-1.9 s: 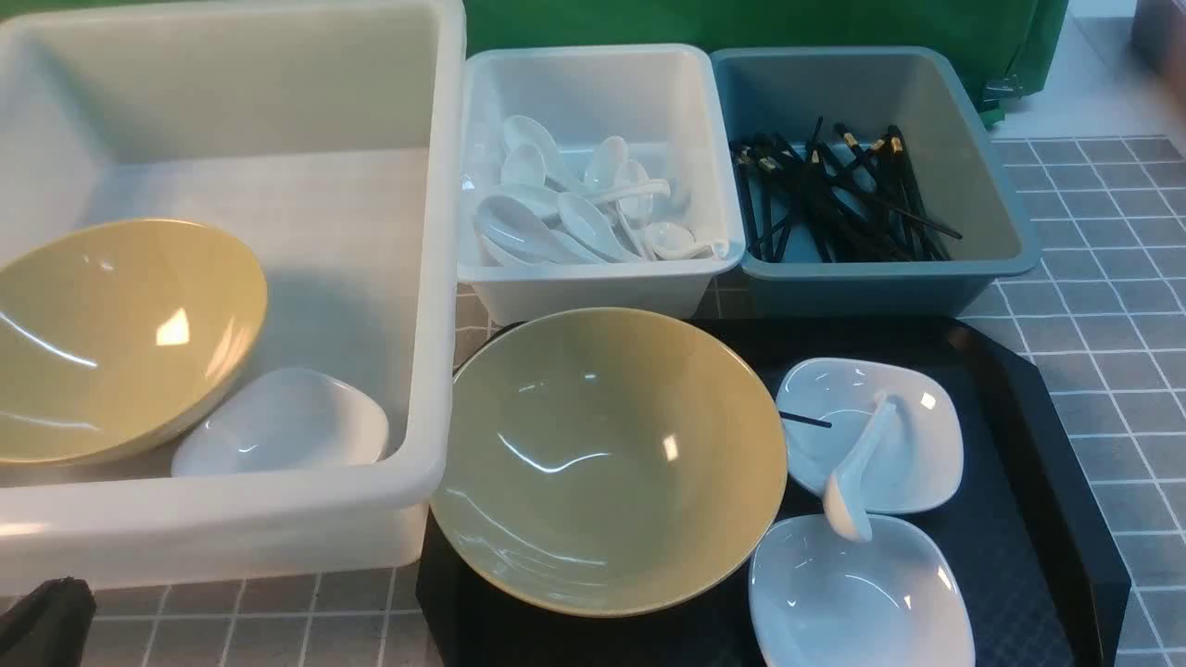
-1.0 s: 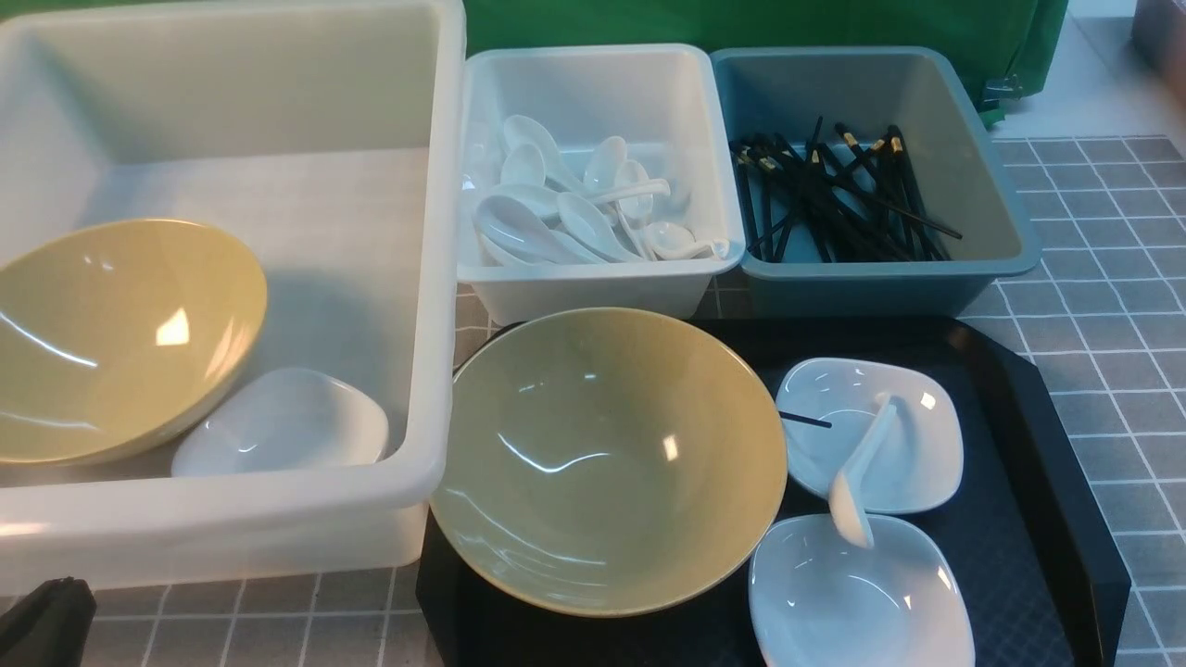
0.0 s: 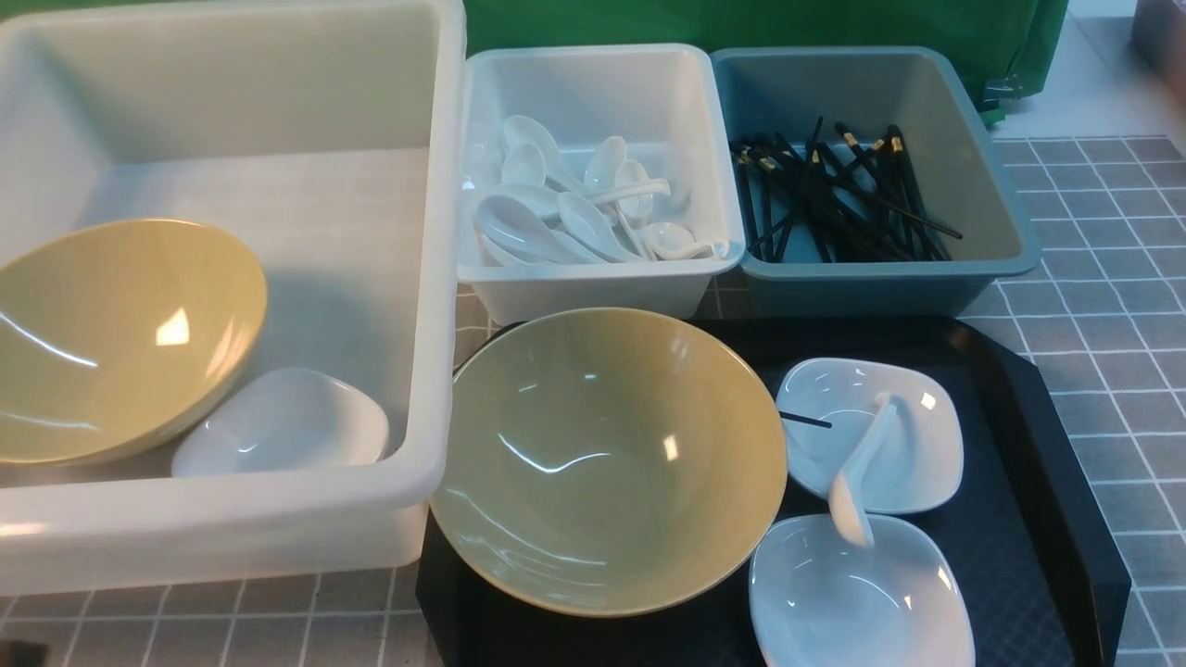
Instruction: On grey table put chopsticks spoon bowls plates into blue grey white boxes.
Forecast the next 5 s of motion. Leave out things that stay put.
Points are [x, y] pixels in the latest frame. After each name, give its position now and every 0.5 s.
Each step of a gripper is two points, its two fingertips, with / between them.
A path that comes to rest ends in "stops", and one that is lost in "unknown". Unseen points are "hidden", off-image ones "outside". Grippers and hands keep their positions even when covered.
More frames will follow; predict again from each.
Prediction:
large yellow bowl: [608, 461] [608, 461] [608, 461] [608, 461] [608, 461] [686, 461] [707, 458] [728, 455] [749, 452] [663, 232] [321, 249]
white soup spoon: [858, 476] [858, 476] [858, 476] [858, 476] [858, 476] [884, 485] [901, 495] [919, 504] [936, 513] stops
small white dish: [862, 602] [862, 602] [862, 602] [862, 602] [862, 602] [895, 602] [917, 602] [940, 602] [962, 602] stops
small white dish: [869, 435] [869, 435] [869, 435] [869, 435] [869, 435] [880, 435] [893, 429] [906, 423] [919, 417] stops
robot's left gripper: outside outside outside [452, 252]/[452, 252] [703, 449]/[703, 449] [846, 449]/[848, 450] [613, 279]/[667, 325] [592, 347]/[650, 386] [640, 345]/[646, 349] [531, 86]/[534, 87] outside
robot's right gripper: outside outside outside outside [1166, 586]/[1171, 583] [1152, 572]/[1157, 570] [1150, 569]/[1157, 567] [1147, 563]/[1152, 561] [1144, 561]/[1151, 559] [1145, 558]/[1152, 555] [1133, 561]/[1140, 558]

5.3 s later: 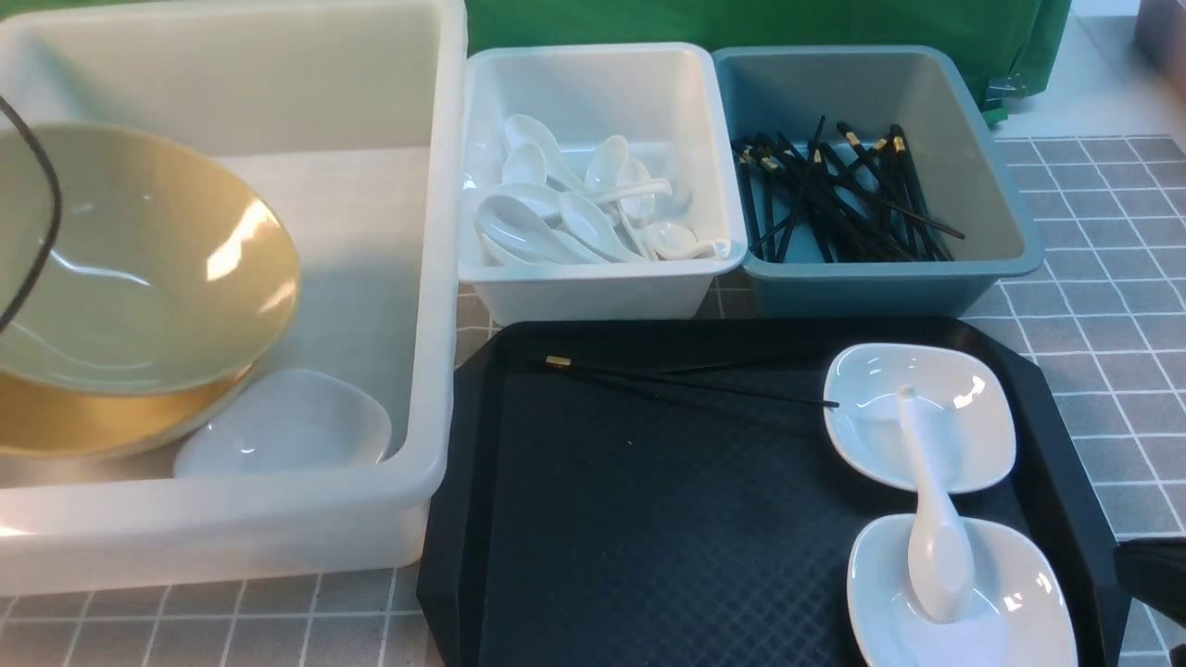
large yellow bowl: [115, 259] [100, 327] stops
white soup spoon: [932, 513] [932, 513] [932, 513] [929, 513] [935, 492] [930, 549] [932, 564] [921, 564] [897, 521] [843, 293] [689, 83]
robot's left gripper: outside outside [173, 67]/[175, 68] [247, 630]/[247, 630] [235, 577]/[235, 577] [234, 571]/[234, 571] [237, 580]/[237, 580] [232, 569]/[232, 569] stops
robot's right gripper: [1130, 568]/[1137, 565] [1120, 563]/[1126, 560] [1037, 564]/[1081, 555] [901, 500]/[954, 493] [924, 475]/[928, 474] [847, 325]/[851, 323] [857, 347]/[867, 341] [893, 539]/[937, 507] [896, 540]/[906, 532] [835, 296]/[847, 289] [671, 63]/[687, 59]

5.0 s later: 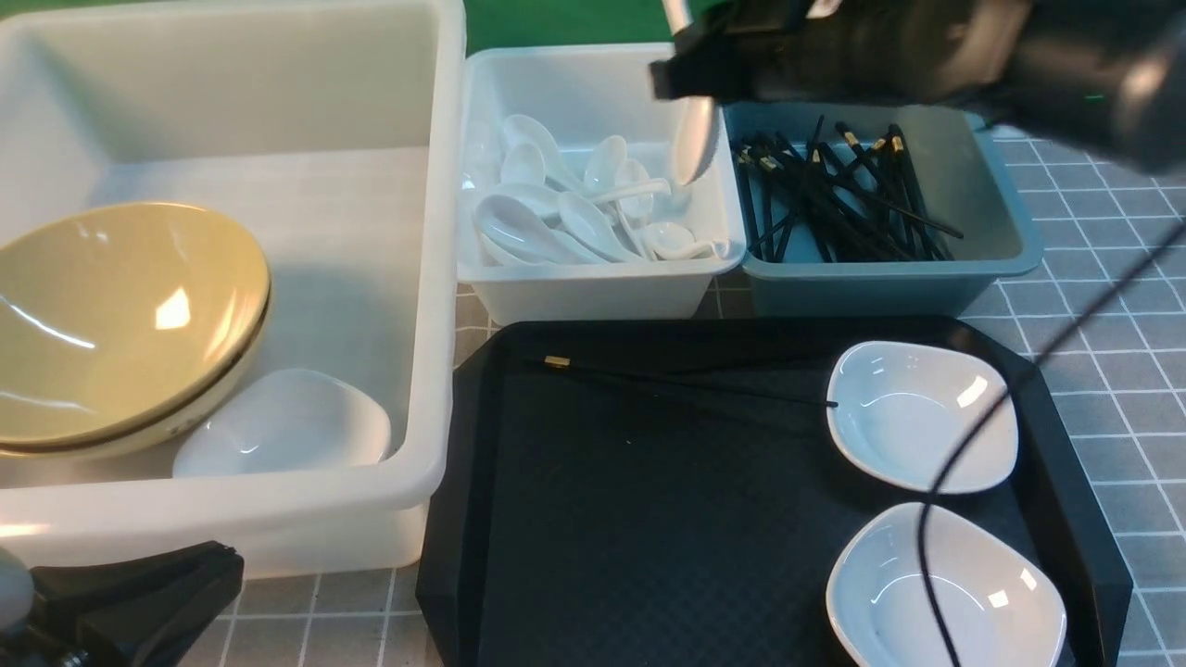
white soup spoon: [689, 83] [580, 190] stops
small white dish: [945, 593] [945, 593] [945, 593] [935, 592] [846, 437] [661, 239] [480, 323] [298, 408] stops
robot's left gripper: [228, 566]/[228, 566] [228, 565]/[228, 565] [228, 565]/[228, 565] [228, 565]/[228, 565] [158, 555]/[159, 555] [103, 523]/[103, 523] [104, 524]/[104, 524] [103, 525]/[104, 525] [105, 528]/[105, 528] [105, 284]/[105, 284] [304, 236]/[304, 236]
robot's right gripper: [671, 63]/[687, 59] [733, 76]/[790, 52] [987, 544]/[1035, 511] [948, 588]/[996, 557] [977, 473]/[984, 468] [486, 114]/[493, 108] [336, 345]/[342, 335] [314, 327]/[370, 268] [787, 190]/[821, 160] [943, 450]/[956, 440] [978, 467]/[991, 457]

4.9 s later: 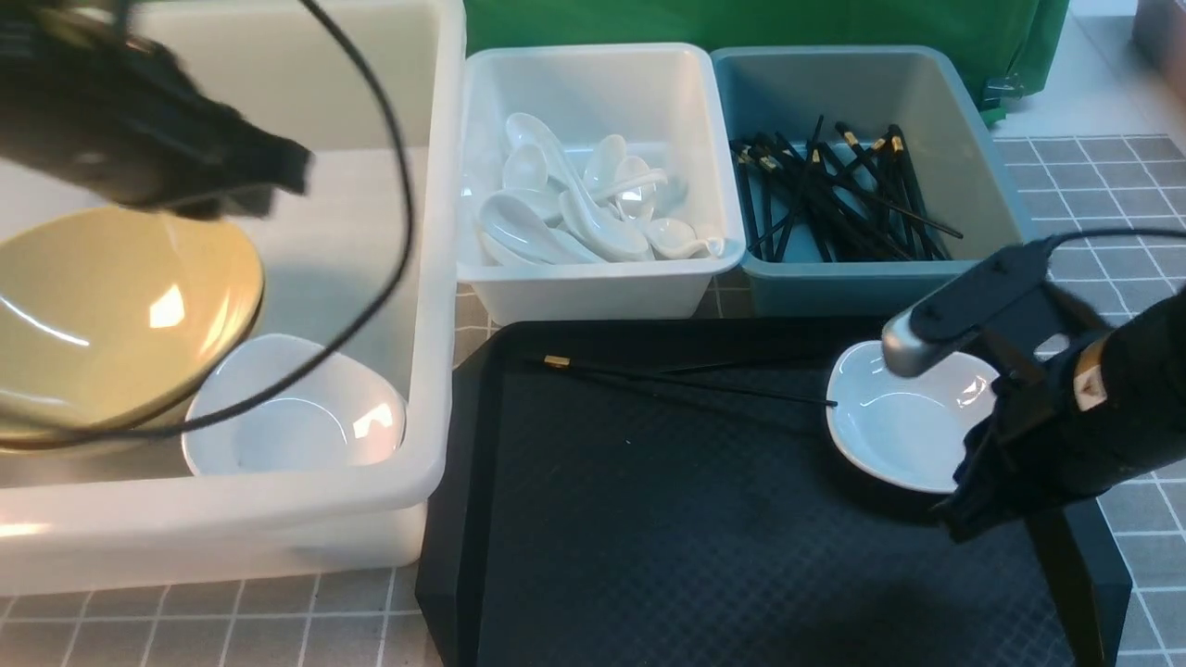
large yellow bowl: [95, 324] [83, 324] [61, 324] stops
small white dish: [293, 411] [290, 420] [285, 437] stops
small white dish: [921, 417] [921, 417] [921, 417] [917, 424] [903, 447] [885, 469] [880, 458] [841, 337] [296, 267] [291, 408] [284, 429]
black chopstick with gold band: [686, 382] [686, 382] [686, 382] [685, 383] [683, 388] [680, 395] [674, 405] [645, 463] stops
robot's left gripper: [270, 195]/[270, 195] [297, 276]/[298, 276] [221, 244]/[221, 244] [289, 169]/[290, 169] [226, 520]/[227, 520] [253, 552]/[254, 552] [233, 522]/[233, 523] outside [6, 549]/[6, 549] [5, 548]/[6, 548] [17, 552]/[17, 552]
robot's right gripper: [970, 485]/[983, 475] [980, 461]/[994, 451] [974, 457]/[989, 447] [925, 424]/[941, 414] [835, 493]/[839, 490] [908, 422]/[968, 394] [924, 447]/[952, 435] [972, 263]/[983, 258] [342, 240]/[352, 232] [278, 331]/[314, 287] [675, 65]/[721, 10]

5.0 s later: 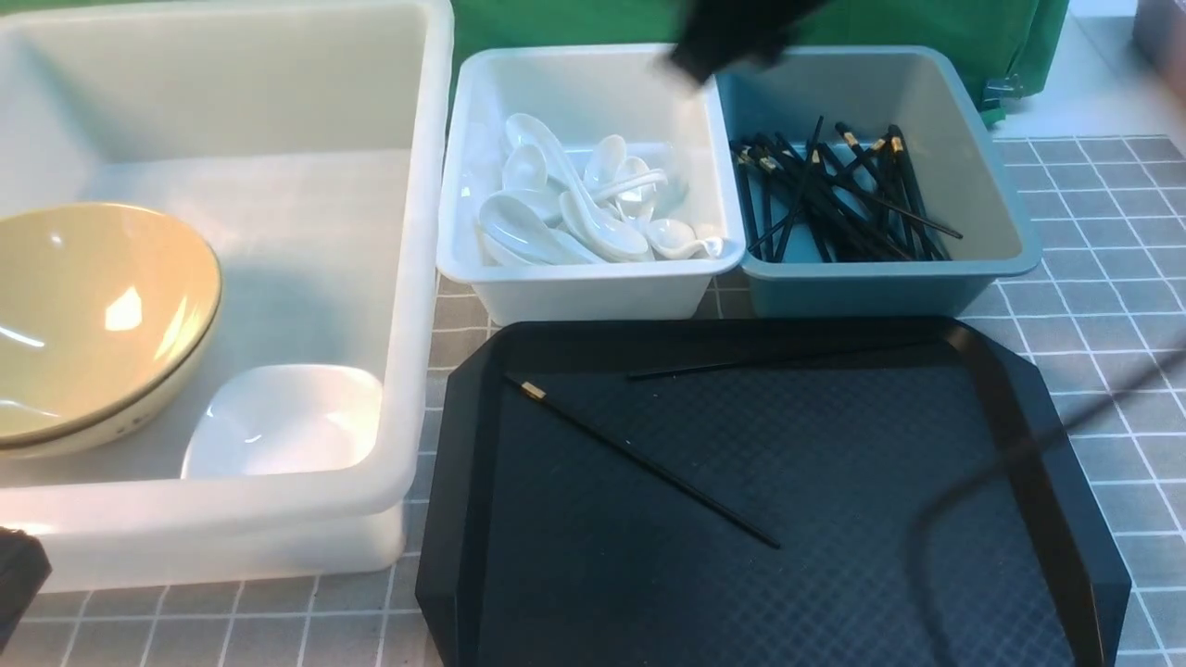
black chopstick with gold band: [645, 463] [645, 463] [645, 463] [645, 463] [643, 462] [636, 462] [630, 486] [623, 509] [645, 498] [737, 365] [852, 126]
black chopstick: [793, 361] [793, 361] [793, 361] [793, 361] [793, 361] [794, 363] [800, 373] [806, 383] [813, 389] stops
robot's left gripper: [18, 552]/[18, 553] [182, 564]/[183, 564] [583, 392]/[584, 393] [671, 421]/[696, 435] [604, 438]/[673, 459] [572, 432]/[641, 437] [584, 441]/[633, 448] [629, 459]/[632, 459] [663, 433]/[665, 434] [816, 355]/[818, 355] outside
robot's right gripper: [715, 47]/outside [1043, 380]/[1076, 348] [1141, 490]/[1178, 460] outside outside outside [1184, 493]/outside [1184, 493]/outside [1182, 489]/outside outside outside

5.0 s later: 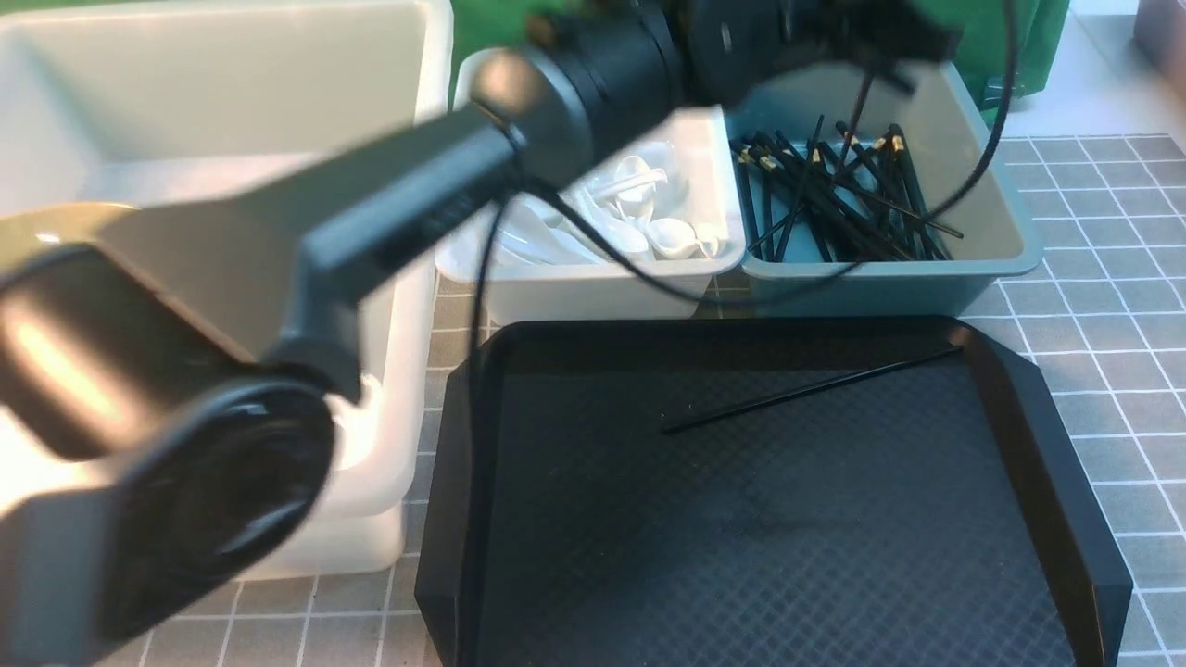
black chopstick with gold band: [852, 126] [827, 182] stops
black chopstick: [813, 389] [813, 389] [813, 389] [813, 389] [879, 373] [925, 228] [900, 196] [825, 183] stops
robot's left gripper: outside [846, 109]/[908, 140] [765, 349]/[795, 385] [710, 416]/[734, 444] [757, 435]/[758, 437] [868, 322]/[869, 324] [858, 135]/[879, 149] [687, 82]/[690, 85] [324, 265]/[324, 265] [248, 576]/[248, 576] [171, 528]/[171, 528]

